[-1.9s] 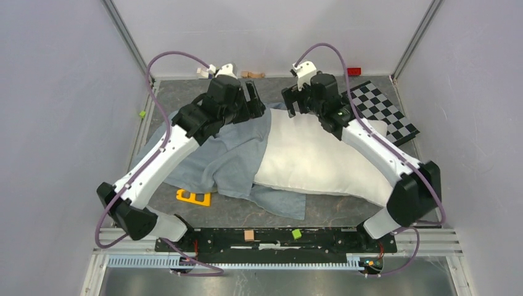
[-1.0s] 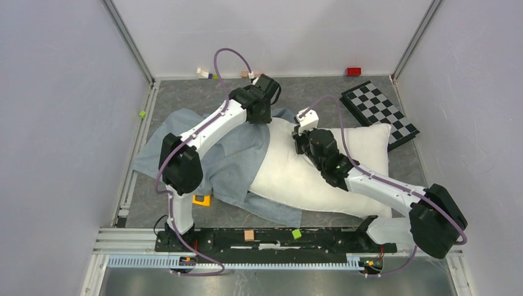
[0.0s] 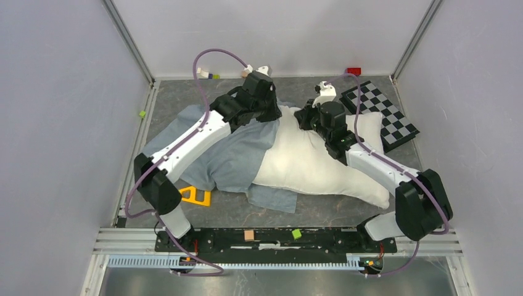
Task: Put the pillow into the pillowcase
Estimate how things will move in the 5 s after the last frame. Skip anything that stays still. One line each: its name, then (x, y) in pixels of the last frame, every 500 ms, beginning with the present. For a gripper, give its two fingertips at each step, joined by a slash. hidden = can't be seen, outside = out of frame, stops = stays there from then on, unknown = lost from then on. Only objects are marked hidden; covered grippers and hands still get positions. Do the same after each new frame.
white pillow: (317, 154) (319, 155) (322, 154) (320, 153) (316, 152) (313, 153) (312, 153) (319, 152) (312, 144) (323, 149) (323, 149)
blue, tan and green pillowcase: (220, 153) (222, 152) (222, 151) (222, 147) (223, 139) (220, 135) (224, 137) (238, 149) (238, 138) stops
robot's left gripper: (282, 115)/(282, 115) (288, 114)/(289, 114) (290, 113)/(291, 113) (267, 108)/(289, 104) (233, 163)/(253, 160) (236, 169)/(250, 165) (279, 134)/(279, 134) (285, 119)/(285, 119) (274, 101)/(274, 101) (271, 104)/(271, 104) (270, 104)/(270, 104)
robot's right gripper: (296, 113)/(296, 113) (289, 115)/(310, 109) (279, 161)/(295, 143) (281, 137)/(281, 137) (276, 132)/(276, 132) (275, 129)/(275, 129) (278, 106)/(278, 106) (282, 111)/(282, 111) (266, 96)/(287, 88) (302, 126)/(327, 110) (298, 164)/(316, 144)

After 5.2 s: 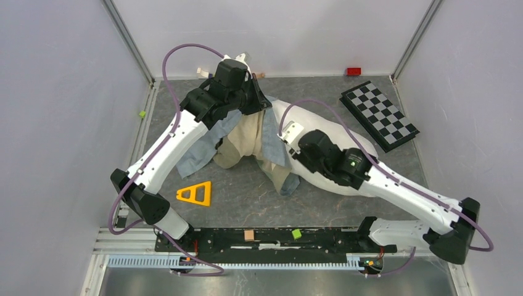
white pillow: (323, 149) (292, 163) (302, 164) (298, 165) (307, 159) (319, 153) (319, 157) (320, 160) (320, 155) (319, 152) (309, 145)
blue, tan and green pillowcase: (240, 141) (231, 123) (251, 103) (253, 102) (255, 103) (258, 107) (261, 112) (263, 117) (264, 111) (262, 108) (255, 104)
robot's left gripper: (270, 104)/(270, 104) (282, 87)/(282, 87) (272, 108)/(297, 108) (251, 114)/(273, 117) (283, 123)/(283, 123) (306, 131)/(306, 131) (288, 125)/(306, 124) (254, 153)/(276, 155) (274, 151)/(275, 151) (276, 131)/(276, 131) (290, 111)/(290, 111)
robot's right gripper: (305, 157)/(310, 151) (288, 120)/(288, 120) (314, 122)/(331, 119) (288, 138)/(310, 126) (305, 142)/(305, 142) (309, 134)/(309, 134) (314, 134)/(333, 132) (300, 168)/(323, 160) (307, 164)/(332, 156) (300, 180)/(320, 169) (284, 124)/(284, 124)

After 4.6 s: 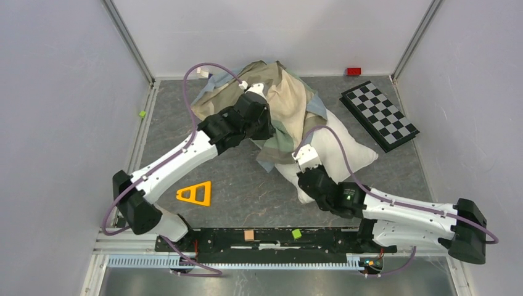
white pillow: (319, 151) (306, 143) (301, 139) (301, 141) (298, 151) (281, 155) (262, 159) (257, 159) (268, 153) (279, 152) (288, 155)
blue, tan and green pillowcase: (261, 108) (253, 102) (252, 100) (252, 100) (253, 97) (254, 108) (255, 120) (257, 114) (263, 117) (266, 118) (268, 118)
robot's left gripper: (275, 131)/(275, 131) (292, 96)/(292, 96) (227, 142)/(247, 137) (244, 141)/(254, 129) (283, 108)/(283, 108) (294, 114)/(294, 114) (283, 98)/(305, 93) (216, 97)/(239, 90) (214, 106)/(234, 103) (223, 103)/(223, 103) (231, 109)/(231, 109)
robot's right gripper: (309, 168)/(309, 167) (283, 126)/(283, 126) (300, 138)/(300, 138) (300, 138)/(300, 138) (298, 135)/(298, 135) (305, 149)/(305, 149) (313, 112)/(338, 109) (248, 154)/(268, 139) (282, 139)/(282, 139) (287, 136)/(301, 128) (255, 148)/(271, 131)

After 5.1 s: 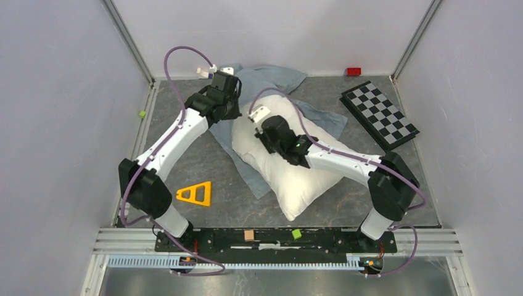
white pillow: (290, 155) (302, 138) (316, 149) (311, 159) (311, 157) (312, 152) (301, 146) (304, 142) (314, 143) (297, 151) (303, 143)
blue, tan and green pillowcase: (268, 119) (226, 116) (237, 135) (275, 116) (273, 116) (275, 115) (267, 113) (262, 112) (266, 112) (254, 111) (242, 130)
robot's left gripper: (236, 113)/(236, 113) (281, 108)/(281, 108) (288, 113)/(288, 113) (270, 132)/(270, 132) (265, 133)/(265, 133) (268, 125)/(268, 124) (228, 118)/(249, 112) (242, 147)/(249, 145) (285, 107)/(285, 107) (293, 108)/(293, 108) (305, 121)/(305, 121)
robot's right gripper: (267, 138)/(268, 137) (284, 115)/(284, 115) (292, 122)/(292, 122) (285, 128)/(290, 127) (268, 168)/(286, 149) (284, 149)/(284, 148) (286, 128)/(286, 128) (288, 120)/(288, 120) (289, 89)/(289, 89) (292, 106)/(292, 106) (285, 113)/(285, 113)

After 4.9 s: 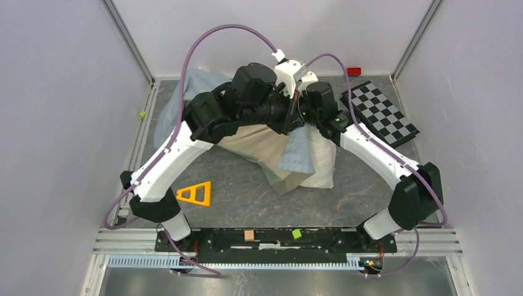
white pillow: (302, 143) (309, 139) (302, 113) (306, 118) (304, 120) (299, 121) (298, 124) (300, 125) (291, 134) (283, 133) (278, 130)
blue, tan and green pillowcase: (241, 131) (249, 127) (257, 97) (257, 100) (257, 99) (250, 94) (246, 100) (242, 101) (234, 97) (240, 113) (240, 116)
robot's left gripper: (305, 124)/(305, 124) (285, 82)/(285, 82) (278, 118)/(300, 121) (304, 111)/(328, 116) (307, 108)/(307, 108) (332, 106)/(332, 106) (314, 98)/(314, 98) (308, 89)/(308, 89) (302, 73)/(302, 73) (307, 105)/(328, 107) (230, 128)/(252, 128)
robot's right gripper: (285, 112)/(285, 112) (294, 98)/(314, 96) (320, 87)/(346, 86) (348, 125)/(373, 130) (328, 134)/(345, 136) (314, 129)/(314, 129) (311, 130)/(333, 124) (304, 148)/(323, 140) (292, 112)/(292, 112) (308, 138)/(308, 138) (303, 132)/(303, 132)

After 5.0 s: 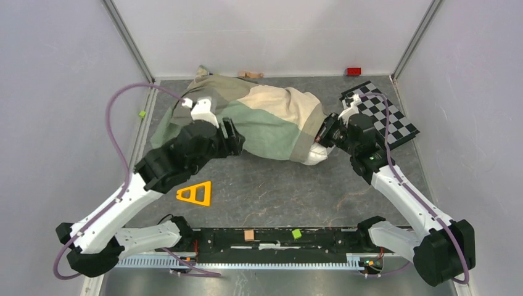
white pillow: (278, 129) (282, 128) (290, 128) (286, 147) (289, 144) (294, 139) (300, 141) (302, 134) (306, 137) (310, 142) (314, 146)
blue, tan and green pillowcase: (240, 116) (241, 113) (241, 110) (229, 89) (225, 104) (225, 109) (231, 111) (230, 124) (229, 134) (236, 133) (244, 131)
robot's left gripper: (225, 139)/(245, 137) (223, 155)/(245, 149) (227, 141)/(232, 138) (258, 106)/(258, 106) (269, 121)/(269, 121) (278, 108)/(278, 108) (284, 103)/(284, 103) (294, 100)/(294, 100) (295, 117)/(307, 117) (262, 146)/(285, 151) (298, 124)/(298, 124)
robot's right gripper: (303, 130)/(303, 130) (302, 123)/(302, 123) (303, 117)/(303, 117) (306, 114)/(306, 114) (314, 114)/(331, 120) (323, 93)/(348, 92) (289, 138)/(310, 129) (294, 118)/(294, 118) (303, 130)/(303, 130) (303, 126)/(303, 126) (309, 122)/(309, 122)

